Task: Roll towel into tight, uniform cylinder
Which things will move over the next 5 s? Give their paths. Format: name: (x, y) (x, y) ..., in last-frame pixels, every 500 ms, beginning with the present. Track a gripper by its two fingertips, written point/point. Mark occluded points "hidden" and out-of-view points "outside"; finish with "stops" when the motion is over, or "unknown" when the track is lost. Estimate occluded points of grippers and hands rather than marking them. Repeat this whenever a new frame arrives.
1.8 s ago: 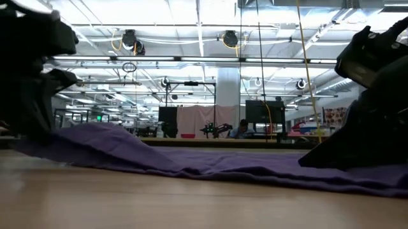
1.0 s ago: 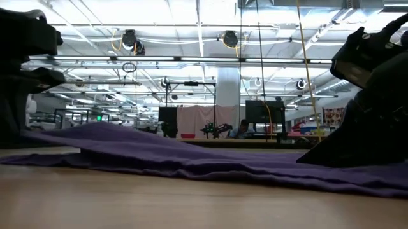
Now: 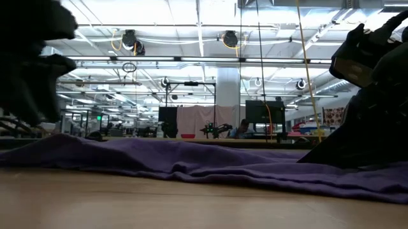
purple towel: (204, 164) (207, 165) (207, 165) (207, 165) (209, 165) (216, 165) (244, 164) (257, 165) stops
robot's left gripper: (59, 120)/(41, 123) (109, 116)/(102, 121) (141, 122)/(135, 123) (131, 146)/(127, 148) (143, 130)/(143, 130) (139, 149)/(137, 150) (155, 134)/(155, 134) (168, 116)/(169, 118) (153, 120)/(153, 119) (123, 135)/(120, 138) (126, 124)/(124, 126)
robot's right gripper: (307, 180)/(307, 180) (322, 141)/(322, 141) (309, 119)/(308, 119) (273, 172)/(273, 172) (268, 179)/(268, 179) (260, 158)/(260, 158) (248, 144)/(248, 144) (237, 136)/(237, 136) (240, 106)/(240, 106) (225, 152)/(225, 152) (220, 136)/(220, 136)

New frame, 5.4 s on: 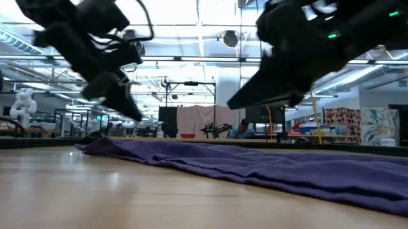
purple towel: (258, 167) (260, 168) (262, 168) (263, 168) (254, 167) (250, 167) (250, 167) (250, 167) (249, 167) (235, 161) (226, 157)
robot's left gripper: (144, 116)/(143, 119) (153, 142)/(153, 142) (158, 147)/(158, 147) (131, 133)/(131, 133) (117, 144)/(118, 144) (134, 109)/(134, 109) (153, 65)/(128, 57) (219, 120)/(171, 143) (227, 179)/(201, 196) (217, 169)/(216, 170) (224, 154)/(224, 154)
robot's right gripper: (229, 108)/(229, 108) (254, 154)/(254, 154) (255, 171)/(255, 171) (238, 106)/(238, 106) (278, 103)/(278, 103) (319, 86)/(319, 86) (310, 93)/(310, 93) (332, 95)/(332, 95) (359, 50)/(359, 50) (341, 74)/(336, 80) (258, 139)/(261, 127)

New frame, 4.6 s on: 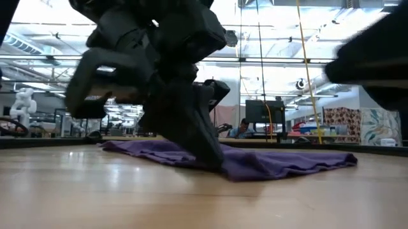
purple towel: (231, 160) (226, 157) (226, 157) (226, 157) (226, 157) (226, 156) (226, 156) (228, 157) (252, 159) (282, 148) (291, 141)
robot's left gripper: (218, 161)/(217, 161) (224, 153)/(224, 153) (223, 152)/(223, 152) (223, 152)/(223, 152) (224, 151)/(223, 151) (227, 148)/(227, 148) (226, 149)/(226, 149) (212, 146)/(204, 145) (120, 145)/(96, 152) (100, 140)/(81, 147) (114, 144)/(96, 151)
robot's right gripper: (324, 66)/(313, 79) (252, 156)/(257, 138) (247, 155)/(255, 136) (252, 159)/(258, 138) (262, 162)/(265, 140) (247, 165)/(255, 145) (246, 161)/(249, 155) (256, 163)/(256, 163) (370, 178)/(370, 178) outside outside

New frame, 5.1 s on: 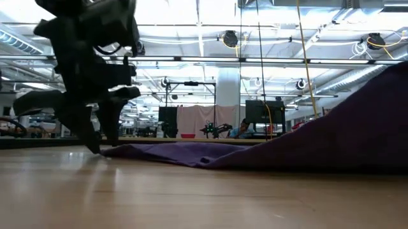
purple towel: (293, 140) (293, 132) (258, 137) (240, 151) (230, 153) (238, 154) (247, 156) (251, 160) (254, 163) (251, 164) (245, 165)
robot's left gripper: (113, 147)/(96, 153) (88, 159)/(87, 159) outside (40, 116)/(40, 116) (25, 93)/(22, 91) (79, 104)/(77, 103) (125, 112)/(113, 109) (112, 122)/(93, 121) (137, 130)/(125, 129) (126, 151)/(125, 151) (62, 129)/(62, 129)
robot's right gripper: outside (405, 51)/(405, 51) outside outside outside outside outside outside outside outside outside

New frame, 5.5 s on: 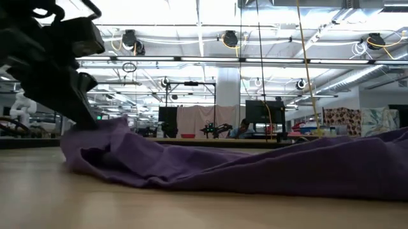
purple towel: (239, 165) (239, 167) (239, 168) (239, 170) (239, 171) (239, 171) (224, 170) (207, 150) (214, 126) (206, 130) (204, 128)
robot's left gripper: (94, 126)/(93, 125) (126, 120)/(115, 123) (115, 136)/(88, 137) (133, 129)/(108, 134) (139, 132)/(114, 137) (130, 153)/(118, 155) (78, 136)/(78, 136) outside outside (8, 74)/(8, 74) outside
robot's right gripper: outside outside outside outside outside outside outside outside outside (405, 83)/(405, 83) outside

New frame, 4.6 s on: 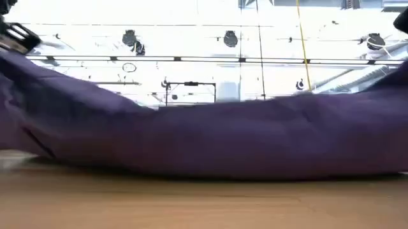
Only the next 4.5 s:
purple towel: (204, 130) (204, 127) (198, 136) (191, 145) (185, 154) (173, 160) (166, 164) (166, 165) (168, 167) (190, 165)
robot's right gripper: outside outside (379, 102)/(379, 102) (378, 84)/(378, 84) (321, 134)/(321, 134) (301, 135)/(300, 135) (287, 117)/(285, 116) (226, 80)/(226, 81) (248, 175)/(248, 175) (286, 179)/(286, 179)

